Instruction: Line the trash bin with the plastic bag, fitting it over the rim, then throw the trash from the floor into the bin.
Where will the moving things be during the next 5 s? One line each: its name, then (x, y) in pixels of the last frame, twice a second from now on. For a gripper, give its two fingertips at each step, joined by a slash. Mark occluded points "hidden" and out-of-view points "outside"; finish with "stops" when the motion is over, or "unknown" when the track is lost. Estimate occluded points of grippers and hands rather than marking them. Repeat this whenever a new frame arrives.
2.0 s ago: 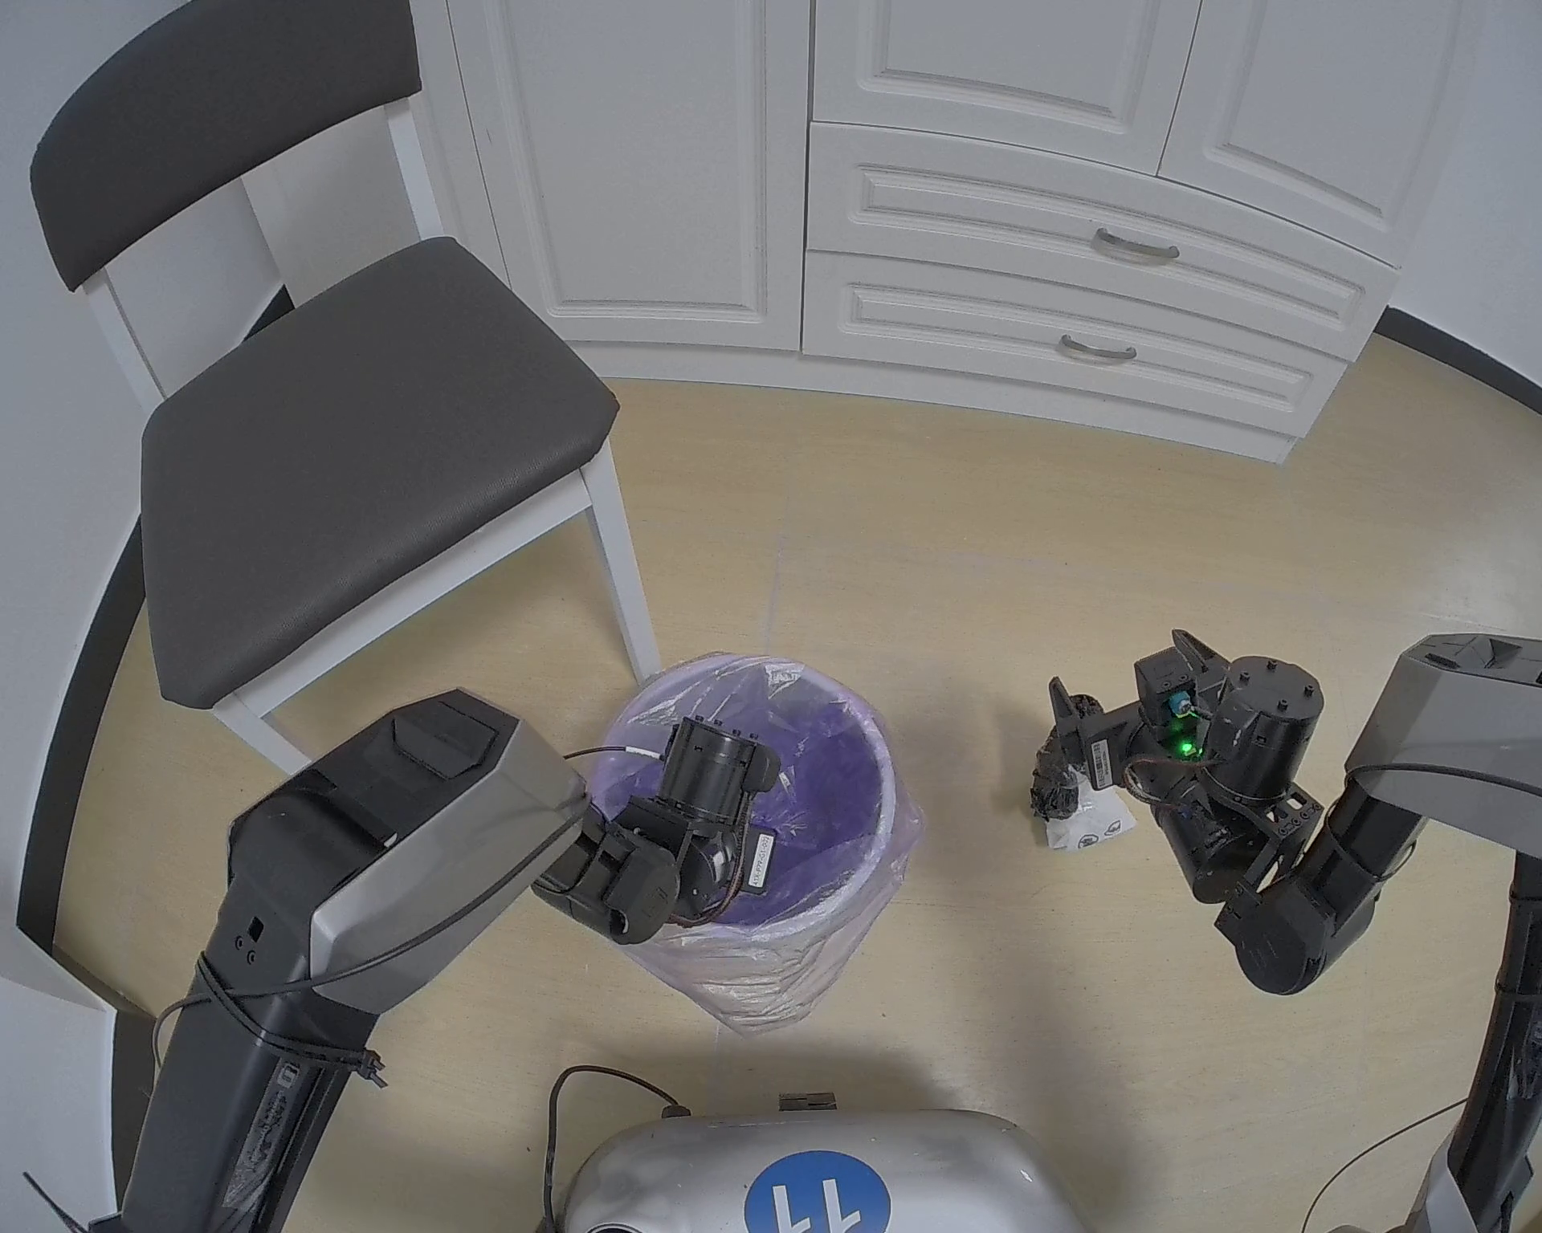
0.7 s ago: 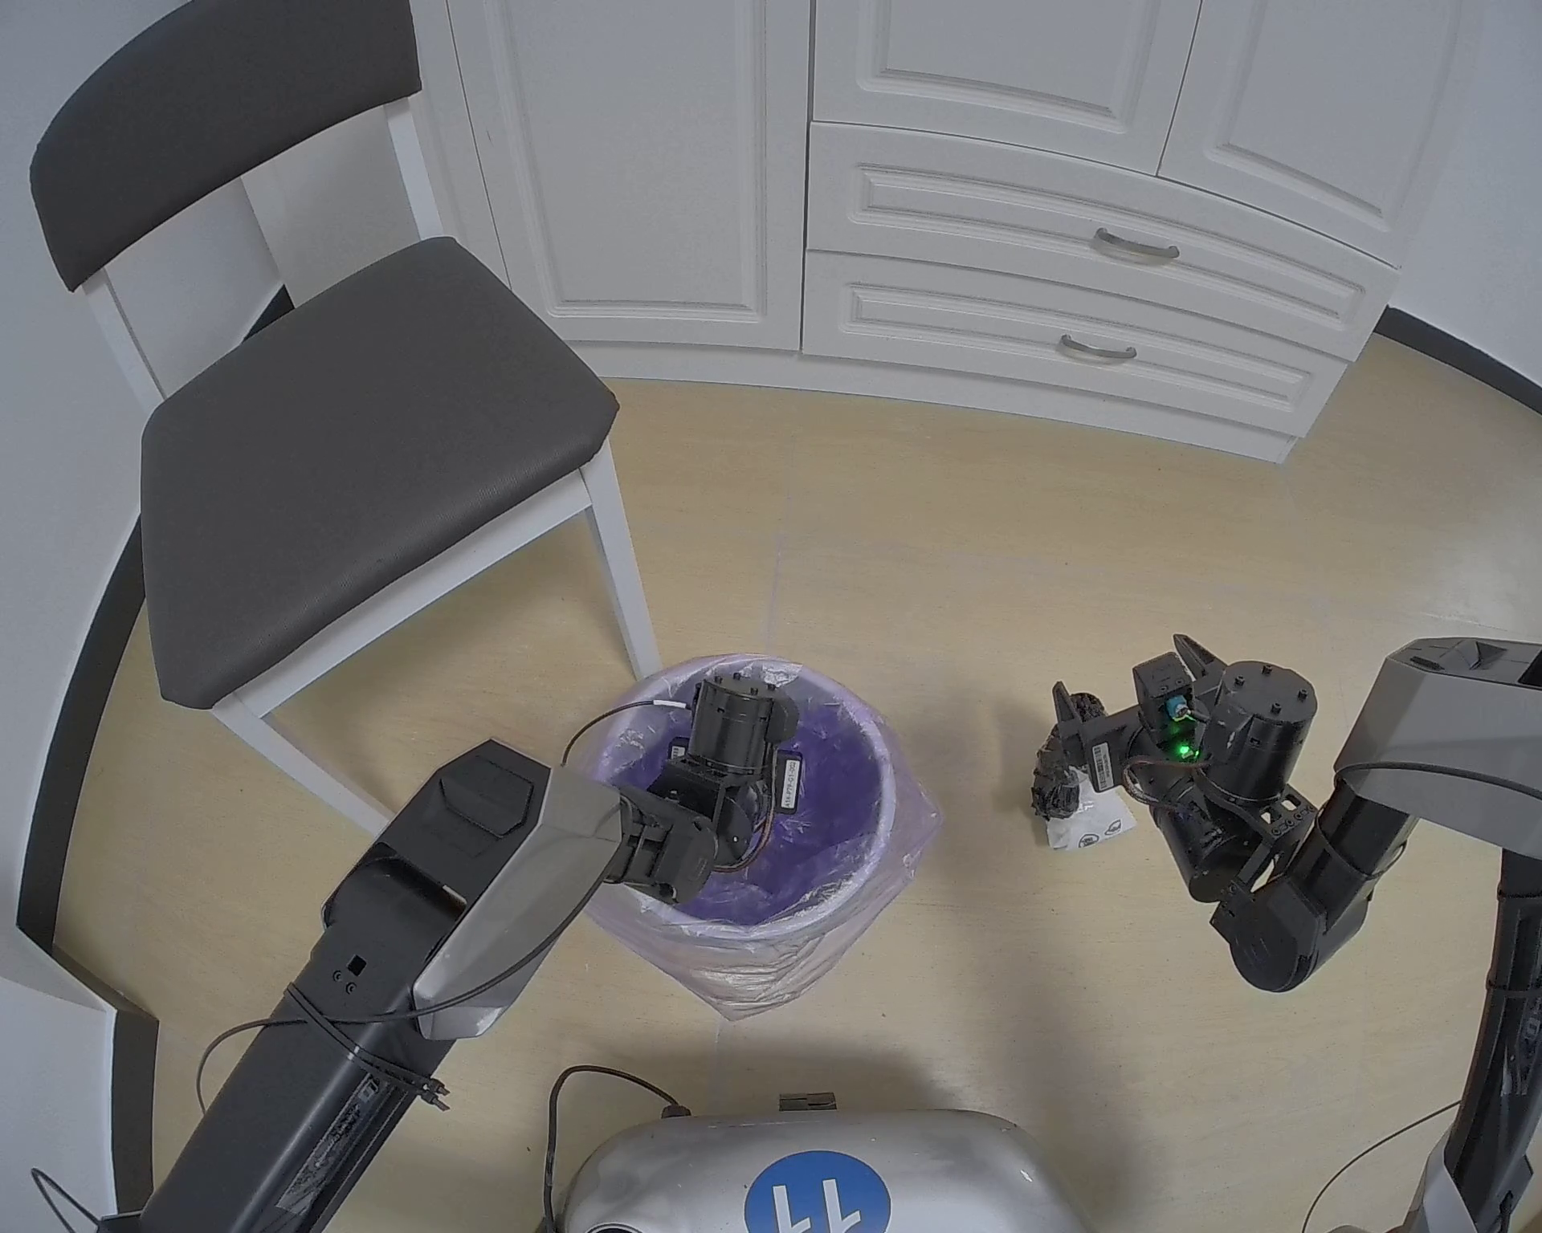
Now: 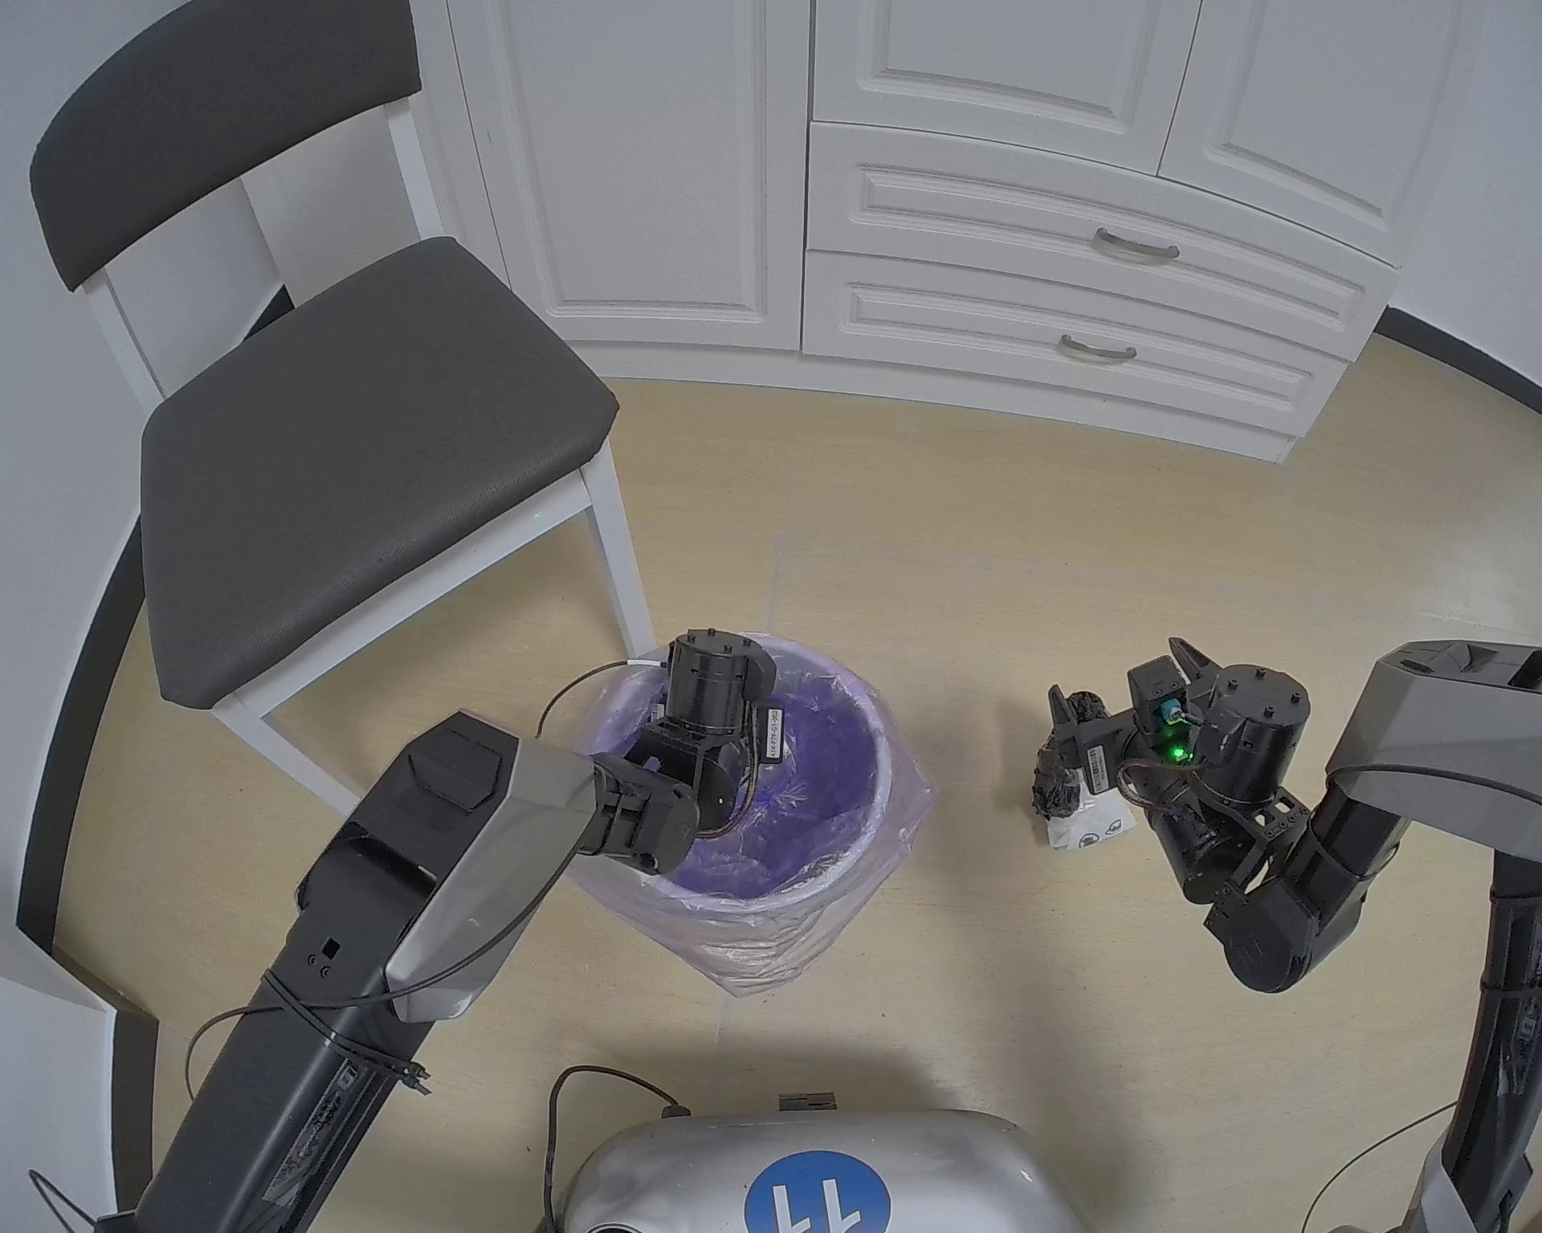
purple trash bin: (742, 785) (742, 785) (723, 814) (729, 834) stops
translucent purple plastic bag: (749, 804) (749, 807) (730, 833) (734, 855) stops
robot's left gripper: (723, 697)/(728, 697) (709, 801)/(715, 802) (719, 848)/(725, 849) (779, 819)/(785, 821) (766, 828)/(772, 829) (740, 816)/(746, 816) (716, 790)/(723, 790) (546, 766)/(566, 770) (411, 803)/(518, 839) (448, 854)/(547, 886) (492, 848)/(589, 865)
robot's right gripper: (1060, 692)/(1171, 647) (1061, 694)/(1172, 649) (1061, 702)/(1172, 655) (1062, 705)/(1172, 658) (1060, 711)/(1170, 662) (1039, 747)/(1145, 692) (1003, 788)/(1110, 725) (941, 807)/(1055, 747) (935, 883)/(1041, 809) (951, 893)/(1053, 820) (965, 851)/(1069, 784)

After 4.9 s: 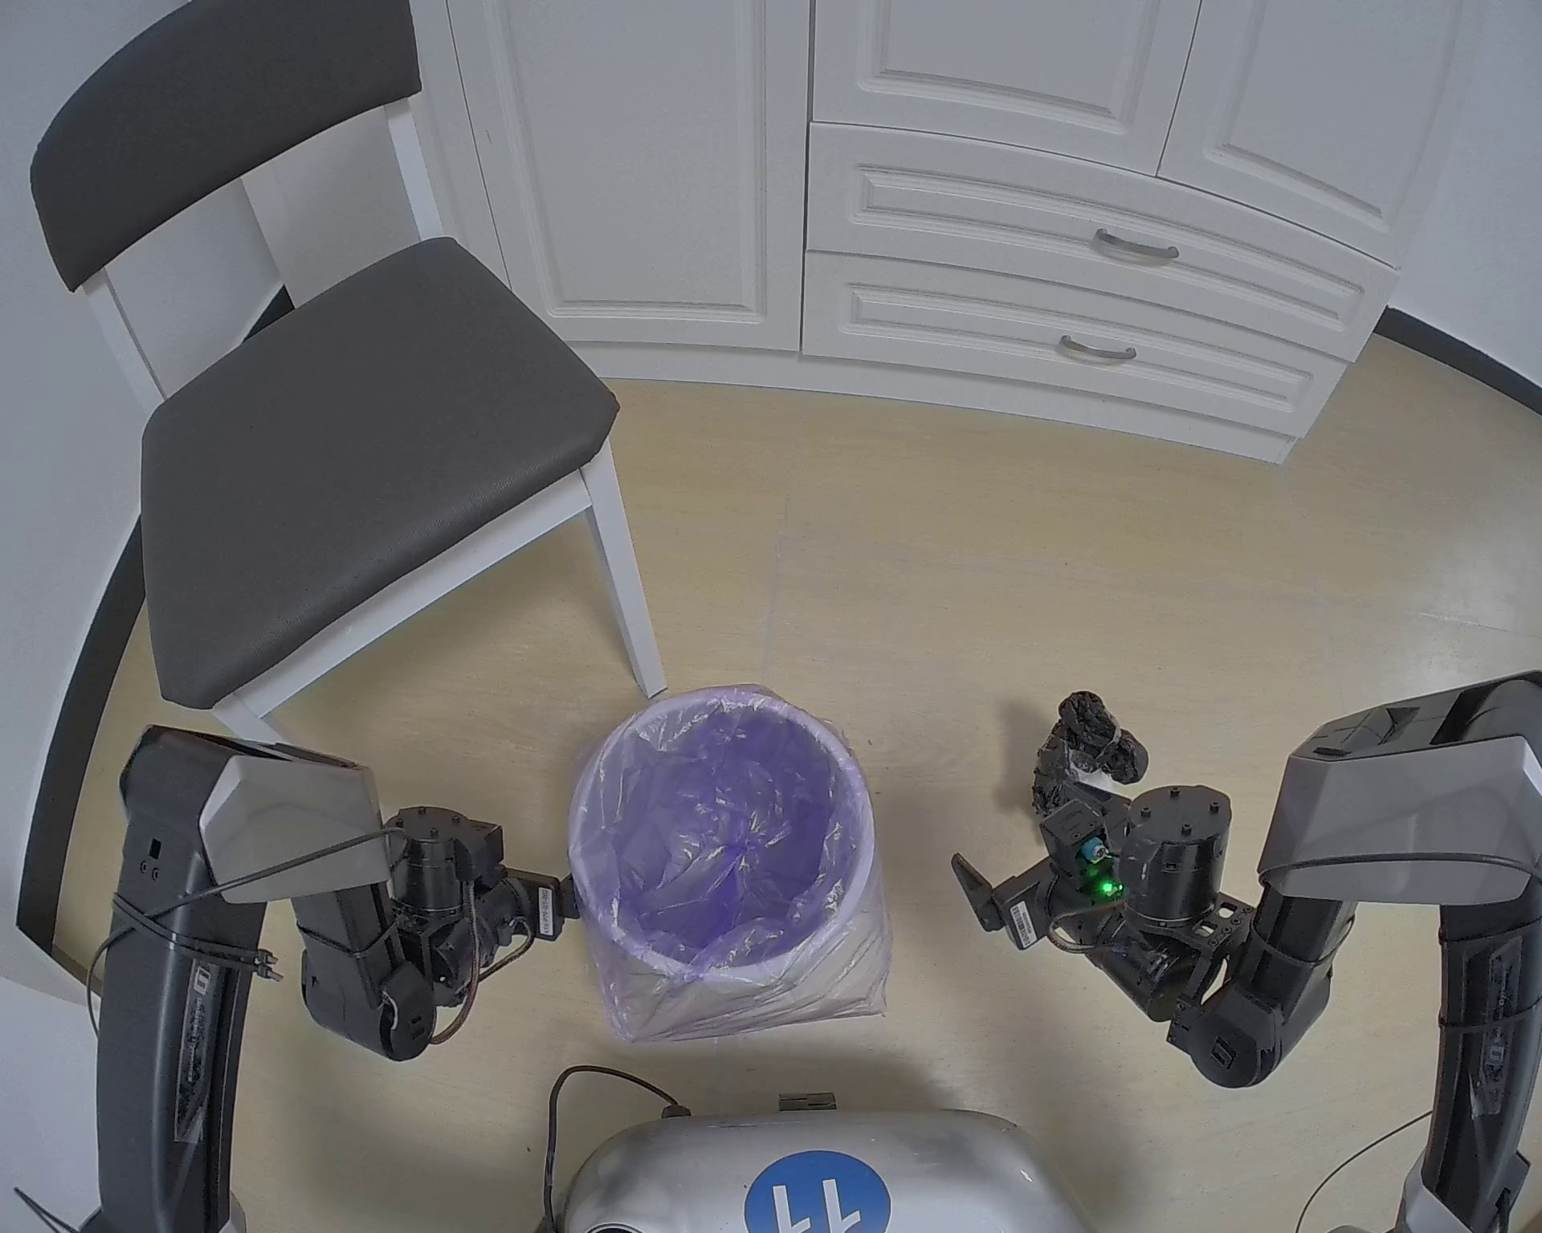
robot's left gripper: (484, 851)/(582, 869) (510, 852)/(605, 870) (448, 815)/(537, 826) (498, 819)/(585, 806) (503, 821)/(593, 807) (507, 838)/(598, 826) (456, 866)/(553, 870) (393, 915)/(500, 933) (355, 858)/(471, 879) (338, 841)/(456, 866) (308, 813)/(425, 830)
robot's right gripper: (962, 860)/(1066, 791) (977, 838)/(1080, 773) (979, 836)/(1082, 771) (977, 834)/(1081, 770) (976, 834)/(1079, 770) (975, 836)/(1078, 772) (1012, 806)/(1119, 738) (1098, 826)/(1211, 792) (1125, 797)/(1242, 766) (1247, 845)/(1365, 796) (1237, 661)/(1340, 661)

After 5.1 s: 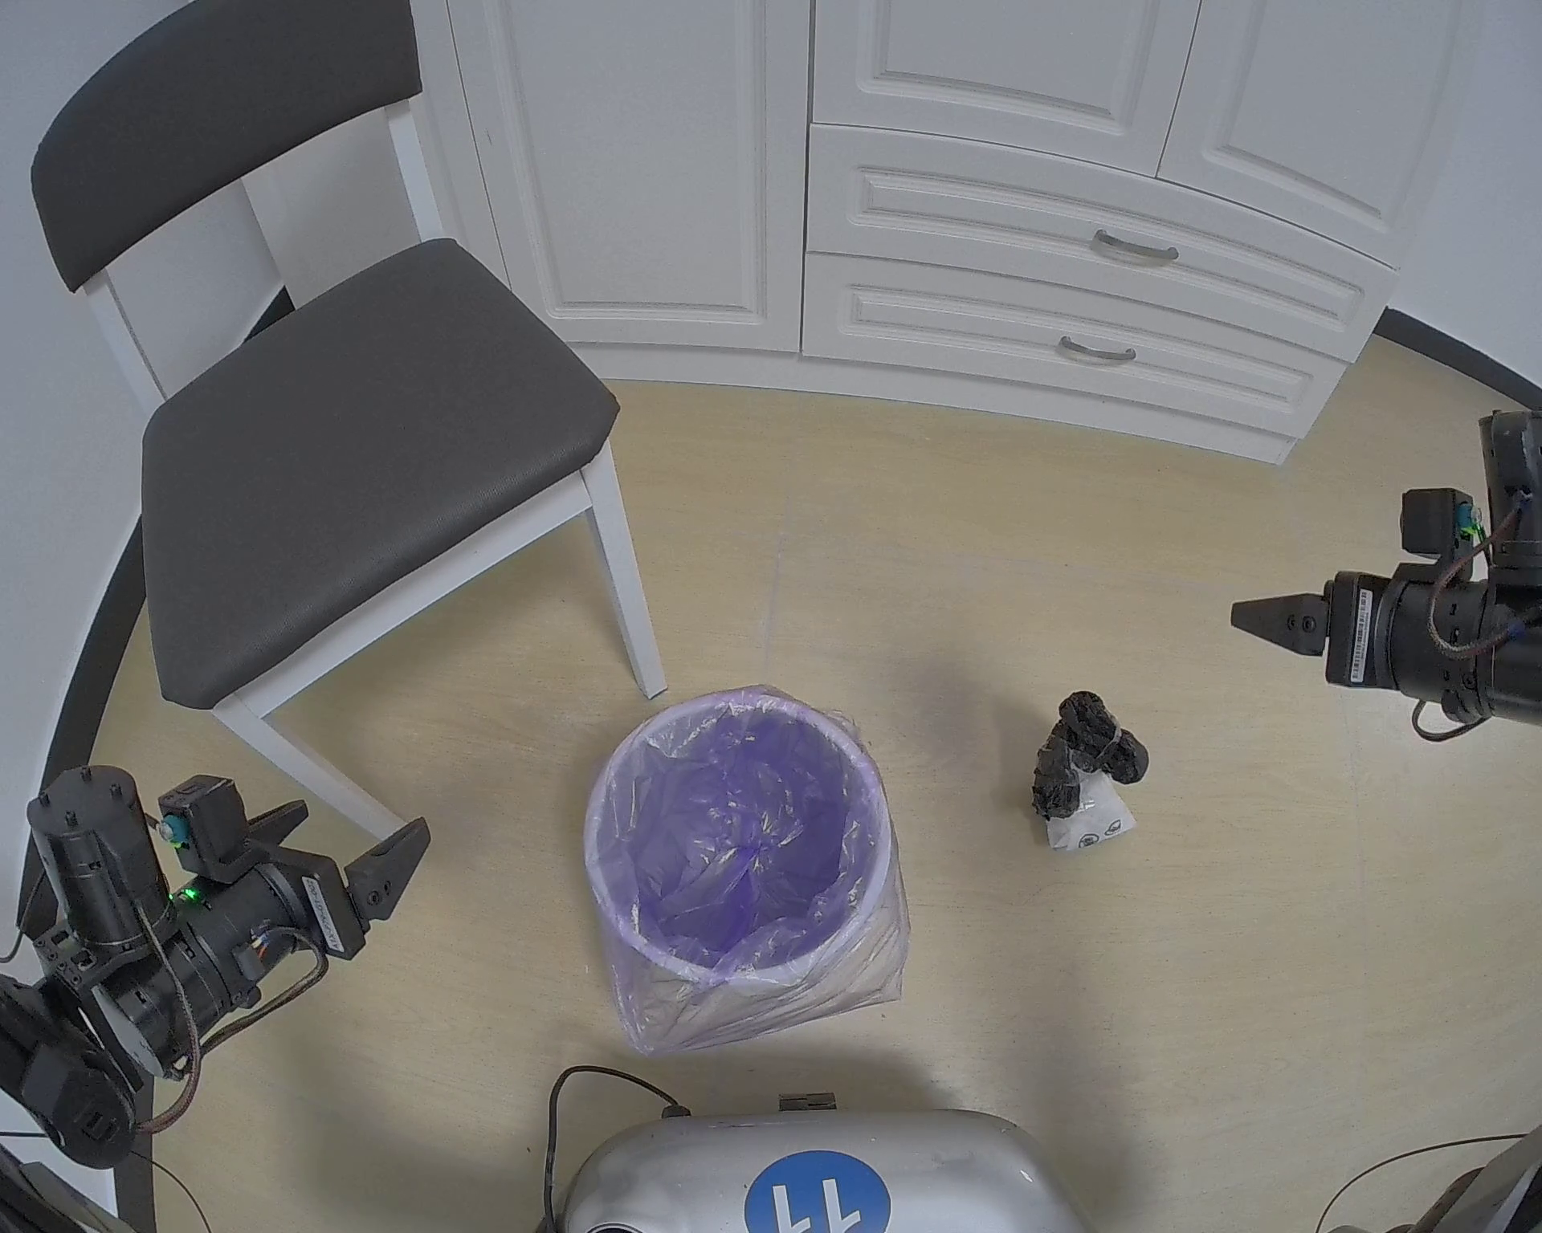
robot's left gripper: (304, 811)/(420, 828) (221, 722)/(334, 726) (207, 725)/(321, 729) (214, 729)/(329, 733) (221, 735)/(337, 741) (223, 743)/(340, 749) (230, 750)/(347, 757) (228, 747)/(345, 753) (176, 717)/(294, 725) stops
robot's right gripper: (1240, 618)/(1340, 629) (1199, 642)/(1291, 657) (1142, 680)/(1227, 693) (1100, 681)/(1177, 698) (1070, 685)/(1145, 705) (1062, 708)/(1136, 727) (1064, 722)/(1137, 741) (1059, 736)/(1131, 753) (1048, 738)/(1116, 759) (1052, 748)/(1110, 767) (1086, 765)/(1092, 766)

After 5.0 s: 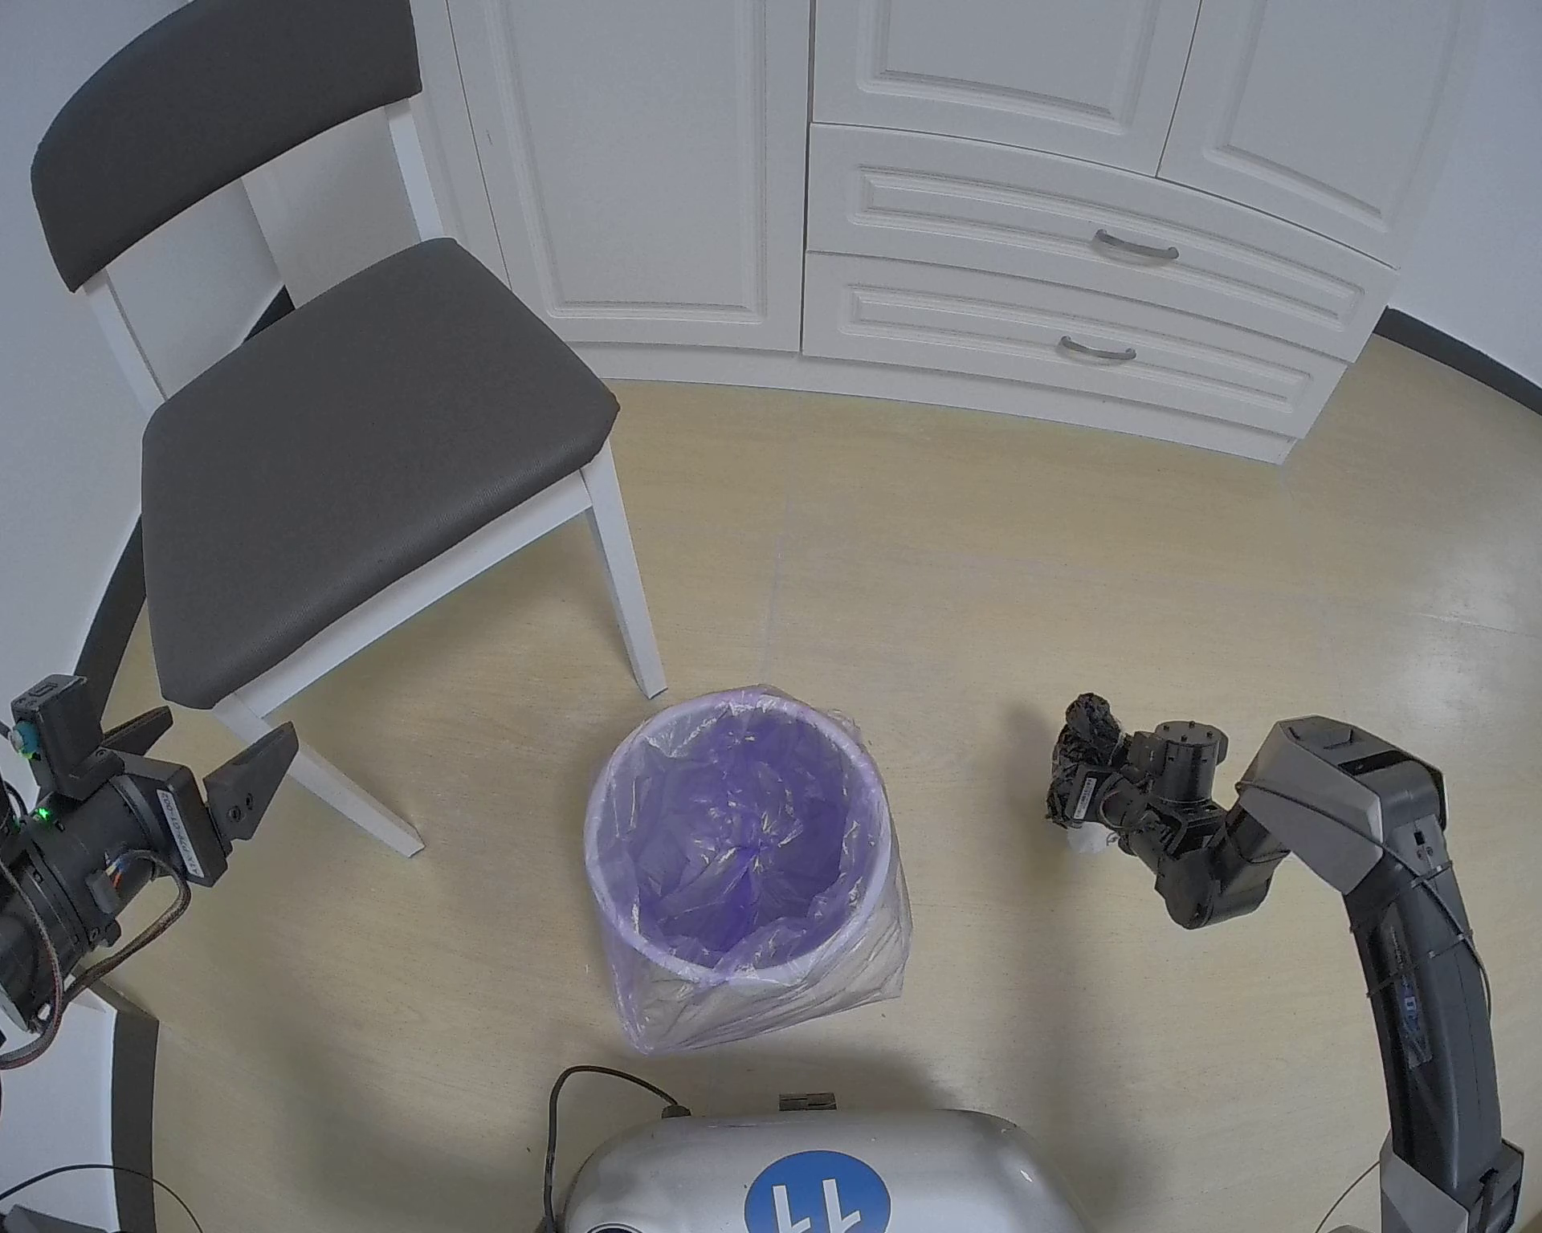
crumpled black and white trash: (1096, 775) (1108, 701) (973, 718) (778, 780) (718, 877) (730, 872) (743, 868) (732, 826) (732, 862) (735, 862) (739, 847)
robot's left gripper: (167, 717)/(286, 730) (162, 710)/(281, 725) (149, 695)/(268, 711) (141, 686)/(260, 705) (140, 683)/(260, 702) (142, 685)/(261, 705) (146, 686)/(265, 707) (148, 691)/(268, 713) (155, 700)/(276, 723) stops
robot's right gripper: (1086, 765)/(1092, 766) (1094, 694)/(1101, 693) (945, 718)/(956, 714) (755, 778)/(766, 776) (706, 876)/(716, 874) (719, 802)/(728, 801) (727, 855)/(735, 853) (723, 820)/(732, 819) (722, 852)/(730, 851) (725, 853)/(733, 852) (722, 825)/(731, 823)

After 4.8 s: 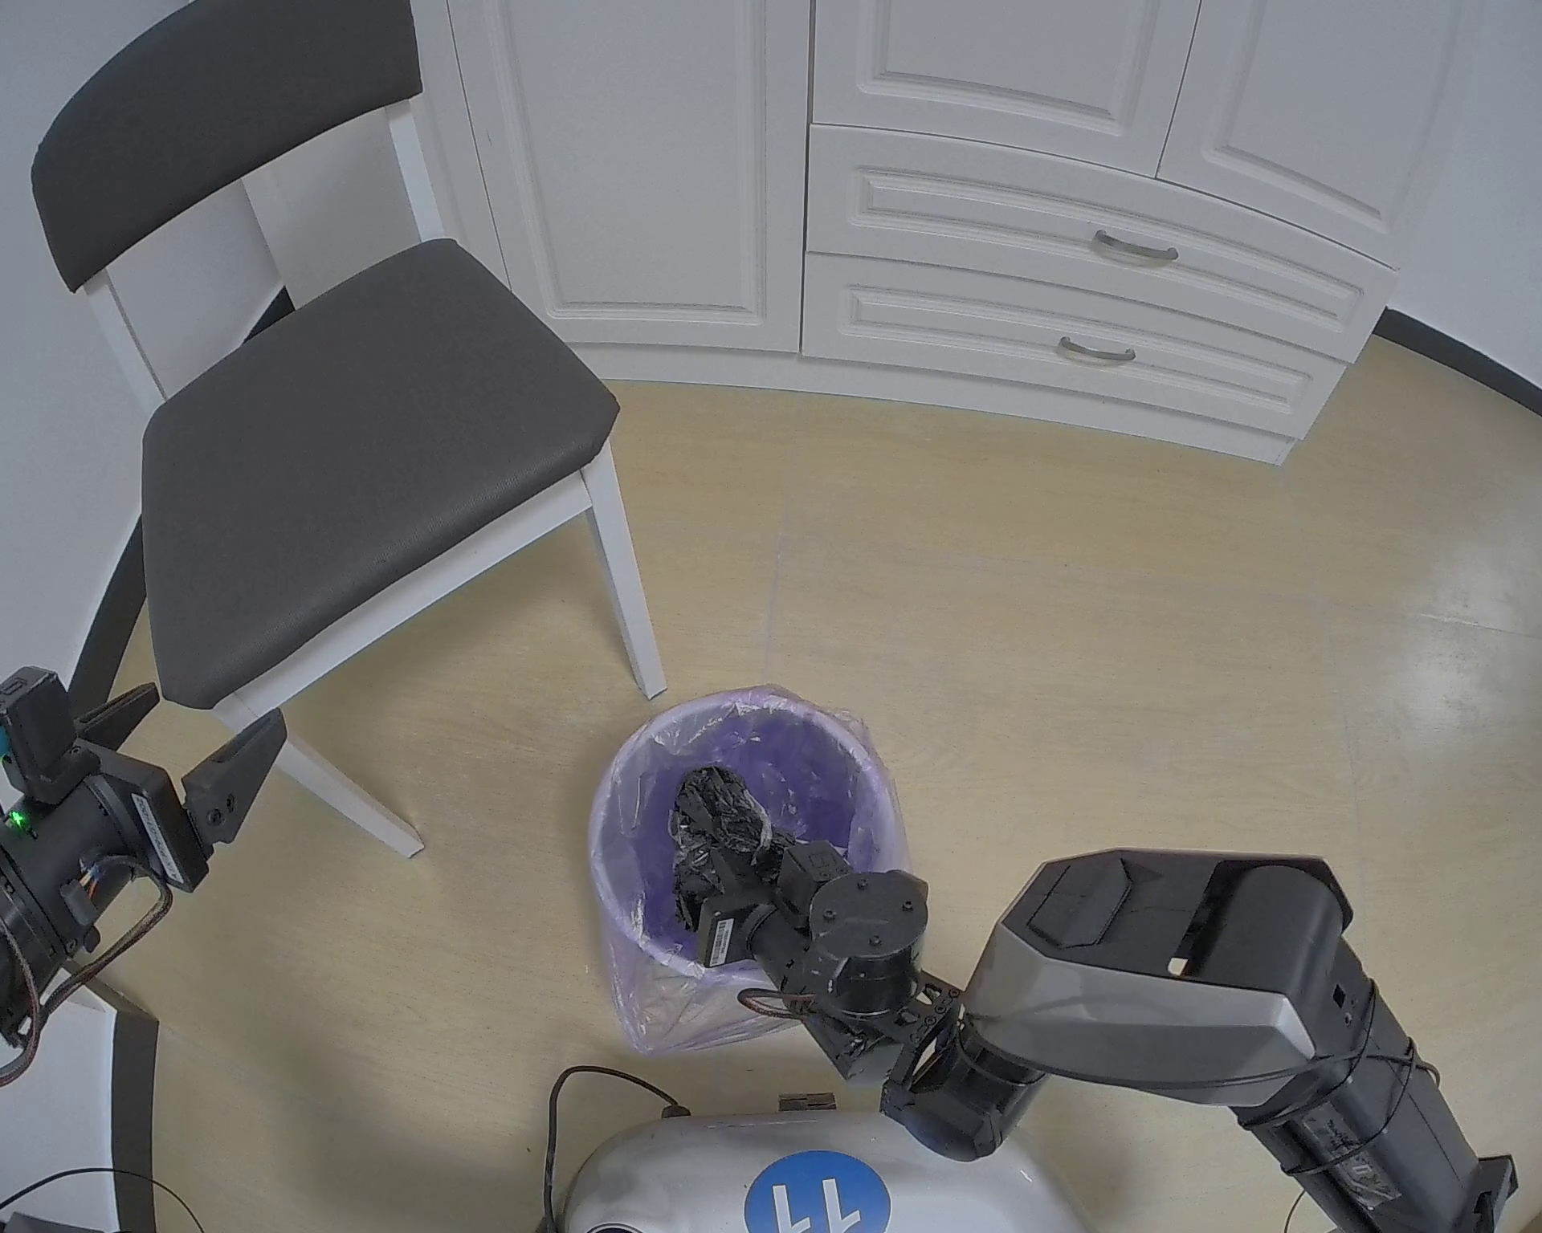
crumpled black and white trash: (730, 852) (752, 838) (746, 858) (760, 870) (762, 854) (751, 860) (738, 873) (725, 886) stops
robot's left gripper: (153, 694)/(274, 717) (160, 696)/(281, 722) (160, 694)/(281, 721) (162, 697)/(284, 724) (163, 696)/(285, 724) (161, 694)/(283, 721) (163, 697)/(286, 728) (279, 783)/(413, 846) (372, 886)/(504, 943) (426, 920)/(552, 967) (488, 958)/(608, 980)
robot's right gripper: (721, 842)/(730, 841) (740, 832)/(748, 830) (733, 851)/(741, 849) (691, 871)/(781, 849) (680, 869)/(789, 828) (717, 914)/(815, 843) (726, 883)/(828, 813) (810, 926)/(919, 859) (876, 946)/(995, 892) (903, 963)/(1016, 914) (930, 927)/(1045, 882)

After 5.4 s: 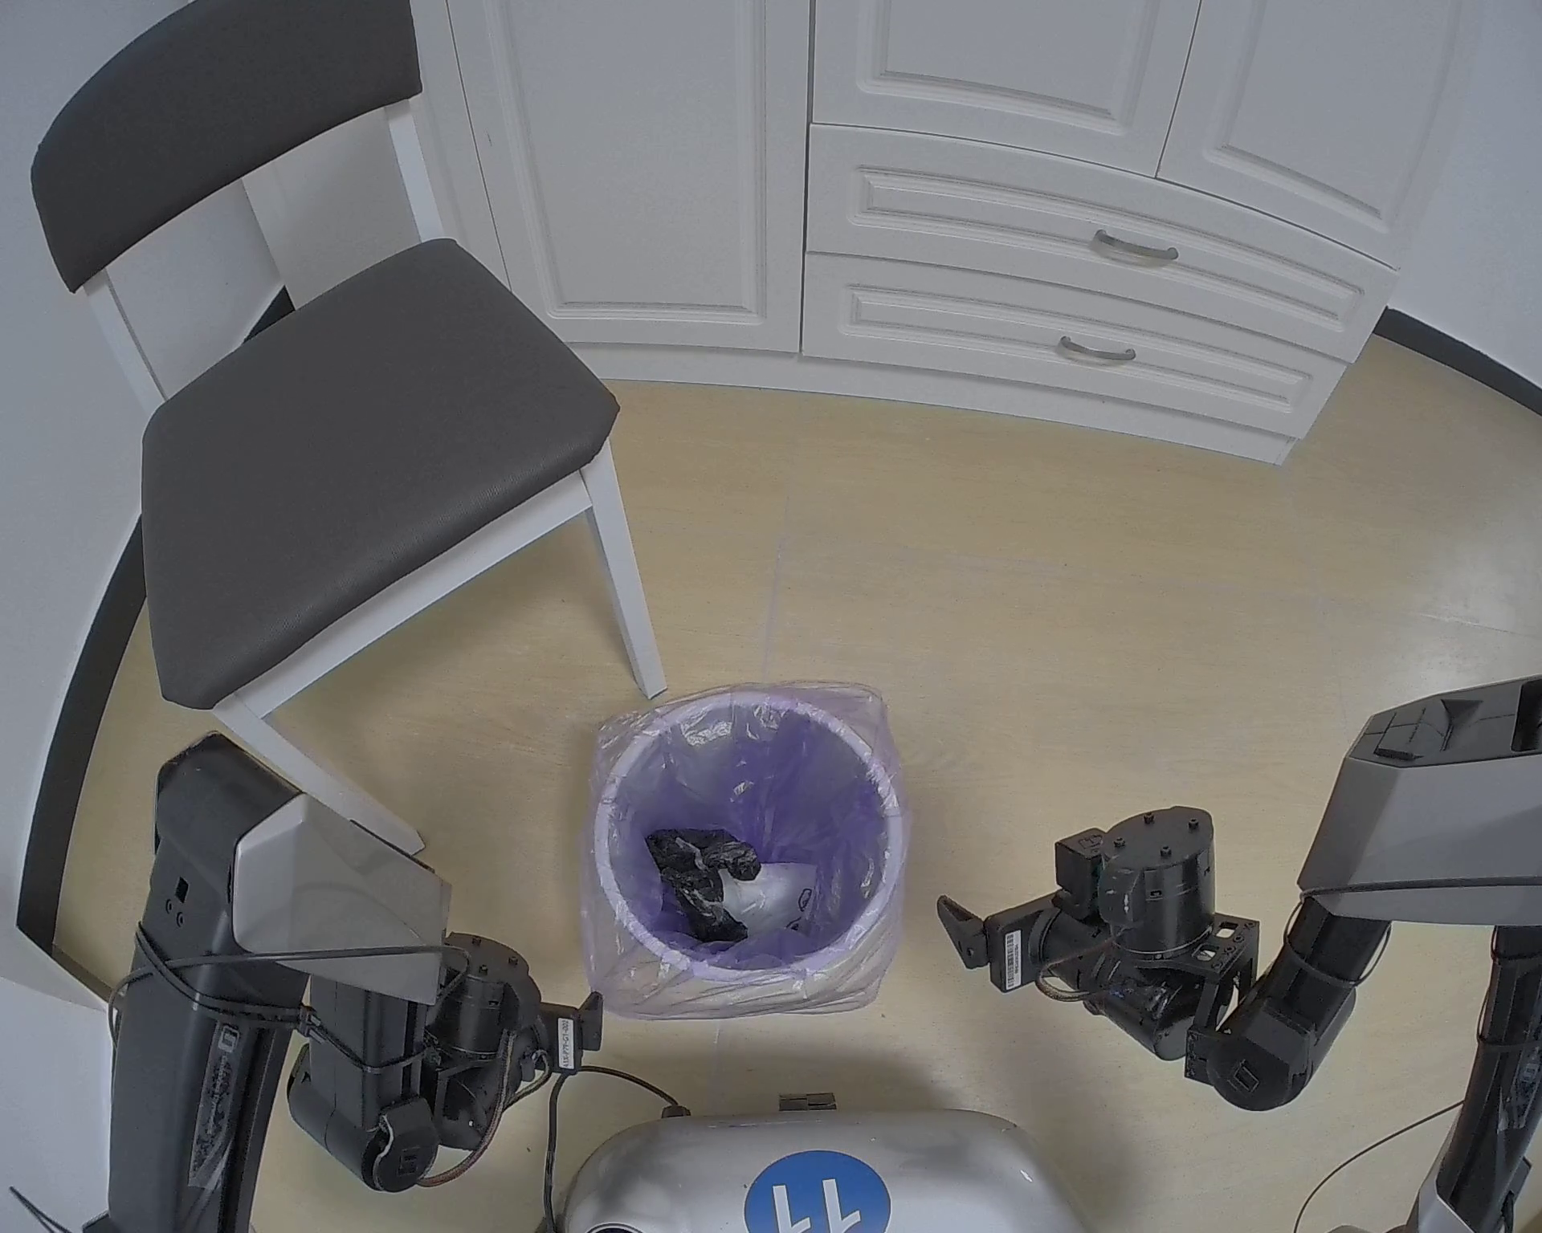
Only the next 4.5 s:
robot's left gripper: (478, 981)/(590, 999) (418, 989)/(536, 1012) (348, 892)/(478, 918) (235, 891)/(366, 935) (86, 838)/(196, 876) outside/(39, 824) outside outside (17, 1011)/(110, 1036) (62, 1031)/(169, 1082)
robot's right gripper: (948, 903)/(1063, 862) (999, 920)/(1114, 862) (1106, 916)/(1222, 853) (1293, 865)/(1408, 820) (1516, 823)/outside outside outside (1517, 969)/outside (1440, 1046)/(1523, 982) (1432, 1054)/(1515, 996)

